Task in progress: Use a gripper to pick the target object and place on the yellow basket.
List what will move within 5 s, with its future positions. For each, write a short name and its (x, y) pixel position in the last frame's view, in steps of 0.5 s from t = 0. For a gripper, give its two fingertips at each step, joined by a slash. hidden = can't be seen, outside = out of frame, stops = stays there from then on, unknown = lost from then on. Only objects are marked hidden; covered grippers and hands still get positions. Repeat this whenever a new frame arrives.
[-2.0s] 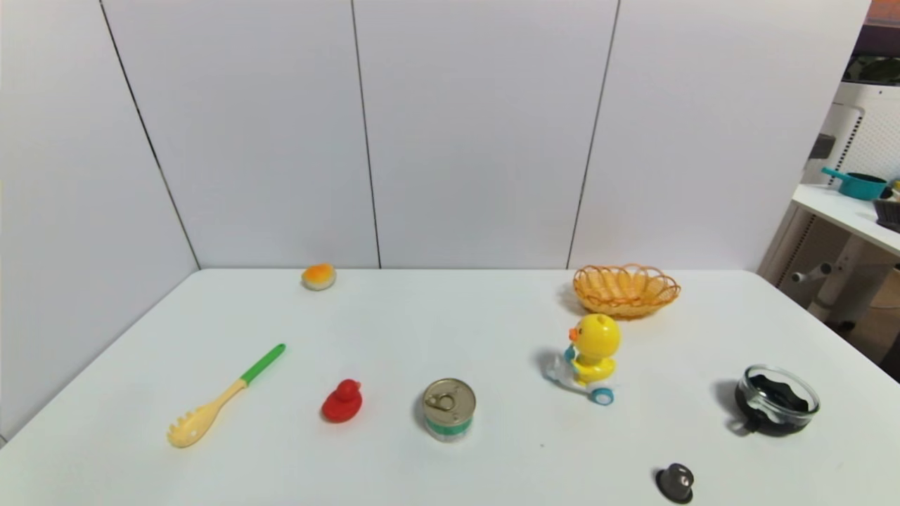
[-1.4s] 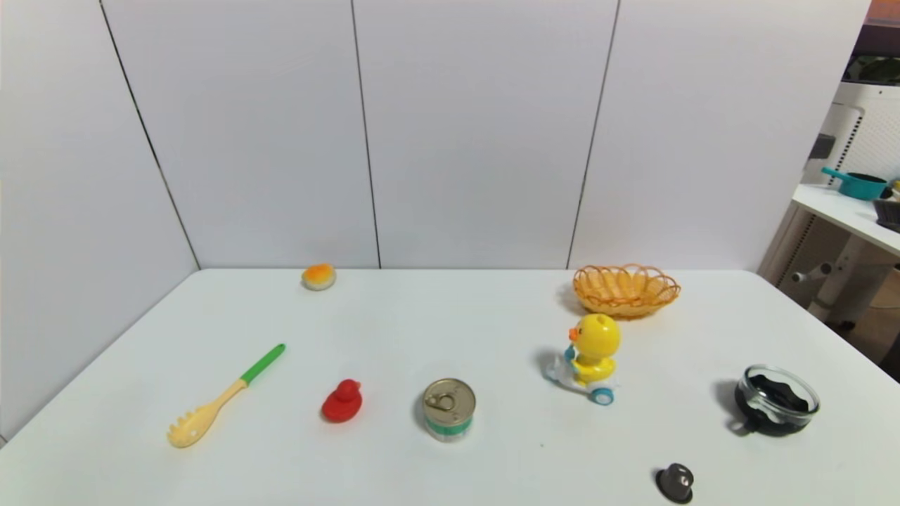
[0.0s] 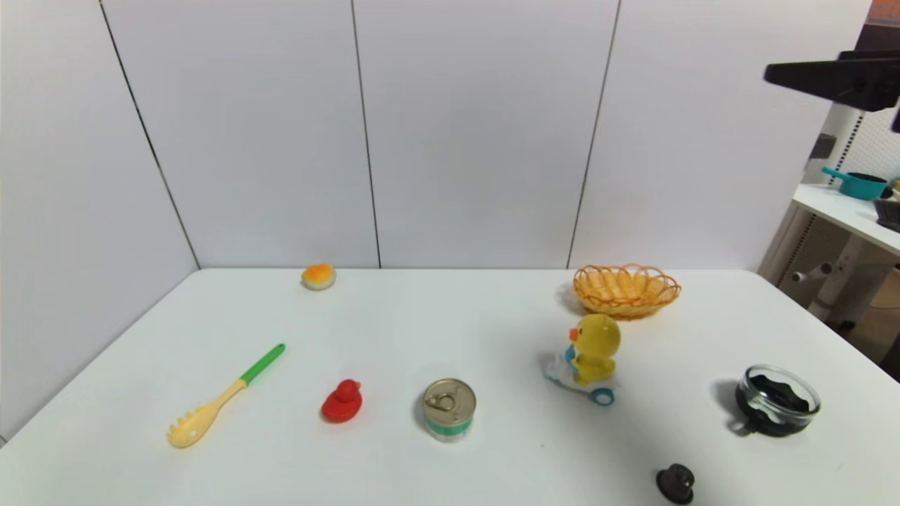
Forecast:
yellow duck scooter toy: (588, 360) (588, 360) (588, 360) (588, 360) (588, 360) (588, 360) (588, 360) (587, 360) (586, 356) (589, 350) (597, 314)
robot's right gripper: (773, 77)/(844, 63) (649, 213)/(688, 170) (628, 304)/(650, 254) (611, 347)/(616, 288) (589, 366)/(590, 304) (575, 364)/(577, 307) (571, 371)/(574, 315) (571, 374)/(573, 318) (571, 372)/(572, 321) (571, 360)/(572, 330) (574, 325)/(578, 298)

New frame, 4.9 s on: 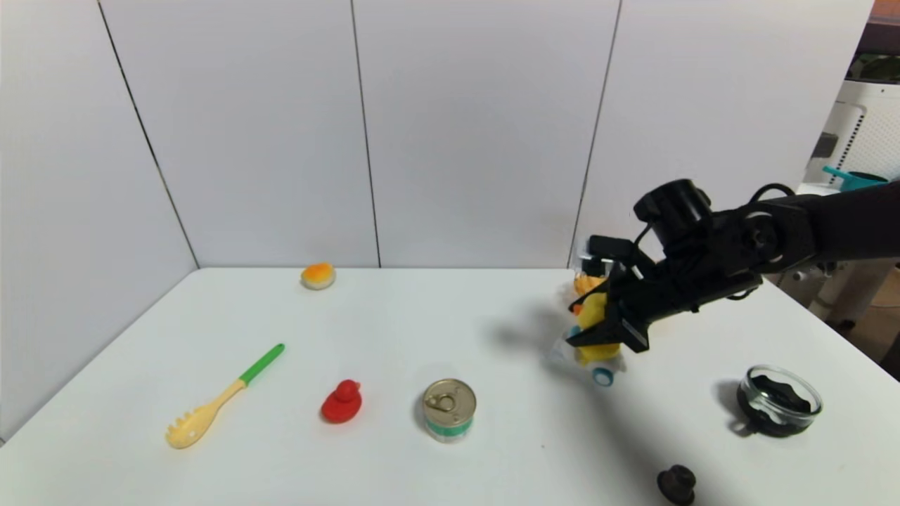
yellow duck scooter toy: (593, 339) (605, 246) (627, 224) (632, 253) (627, 271) (623, 279) (622, 292) stops
robot's right gripper: (573, 343)/(575, 315) (580, 243)/(591, 220) (608, 222)/(612, 194) (621, 261)/(617, 231) (616, 281)/(611, 253) (614, 289)/(607, 246) (603, 249)/(607, 201) (628, 175)/(647, 137) (721, 185)/(763, 162) (884, 353)/outside (872, 496)/outside

